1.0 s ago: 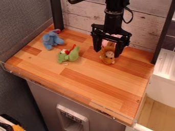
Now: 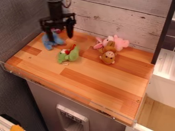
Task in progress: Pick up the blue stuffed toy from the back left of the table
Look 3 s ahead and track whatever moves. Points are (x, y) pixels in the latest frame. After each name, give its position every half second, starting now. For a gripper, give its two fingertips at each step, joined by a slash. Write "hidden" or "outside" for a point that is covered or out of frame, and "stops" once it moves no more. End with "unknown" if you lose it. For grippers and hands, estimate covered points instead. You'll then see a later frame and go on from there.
blue stuffed toy: (52, 40) (52, 40) (53, 39) (56, 37) (56, 35) (56, 33) (56, 32)
black robot gripper: (52, 42)/(71, 37) (46, 38)/(62, 33) (45, 36)/(63, 34) (48, 38)/(65, 35) (51, 41)/(66, 38) (55, 45)/(66, 42) (57, 45)/(64, 43)

